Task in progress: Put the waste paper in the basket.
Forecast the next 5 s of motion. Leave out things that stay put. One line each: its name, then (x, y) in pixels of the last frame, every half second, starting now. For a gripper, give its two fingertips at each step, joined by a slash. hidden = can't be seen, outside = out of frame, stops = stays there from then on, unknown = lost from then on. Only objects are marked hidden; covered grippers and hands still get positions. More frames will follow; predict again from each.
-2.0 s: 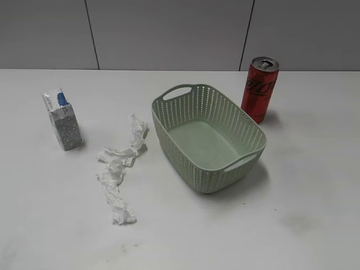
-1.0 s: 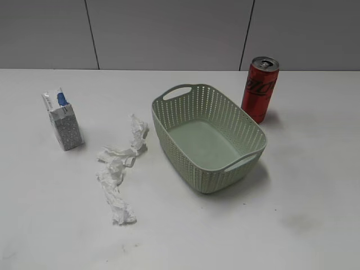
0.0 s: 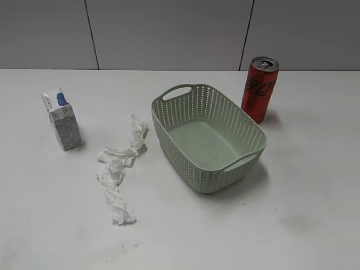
long crumpled white tissue: (115, 190) (115, 190) (115, 190) (115, 190) (116, 191) (119, 192) (120, 190) (118, 168) (152, 84) (201, 116) (195, 142)
robot's left gripper: outside outside outside/(2, 187) (76, 165)/(99, 187) (98, 177)/(120, 197) (104, 188)/(124, 206) (114, 199)/(116, 201) (107, 177)/(108, 178) (149, 89)/(150, 89) (186, 112)/(204, 125) (164, 107)/(188, 133)

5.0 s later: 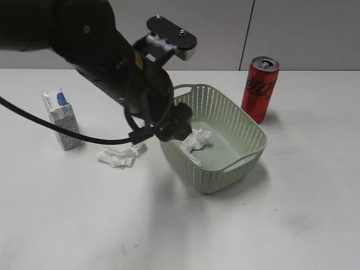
flat crumpled white tissue: (117, 157) (117, 157) (118, 157) (119, 150) (119, 142) (147, 89) (192, 129) (215, 164) (218, 168) stops
small twisted white tissue: (138, 133) (138, 133) (138, 133) (138, 133) (138, 133) (138, 133) (138, 133) (138, 133) (138, 133) (138, 133) (145, 136)
robot's left gripper: (156, 106)/(180, 133) (95, 136)/(102, 165) (111, 141)/(114, 166) (117, 155)/(120, 171) (116, 160)/(116, 161) (140, 94)/(141, 94) (194, 113)/(205, 130) (192, 105)/(207, 137) (105, 56)/(112, 81) (128, 103)/(130, 126) (140, 118)/(141, 139)

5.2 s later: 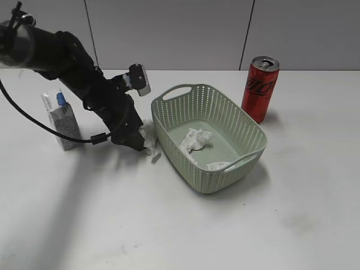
small twisted white tissue: (148, 137) (157, 140) (157, 130) (150, 100) (184, 72) (212, 89) (214, 127) (215, 151) stops
robot's left gripper: (141, 126)/(142, 147) (149, 128)/(152, 146) (152, 136)/(152, 137) (137, 108)/(137, 108) (172, 64)/(172, 64) (212, 98)/(214, 104) (198, 58)/(212, 86) (70, 12)/(97, 31) outside outside outside

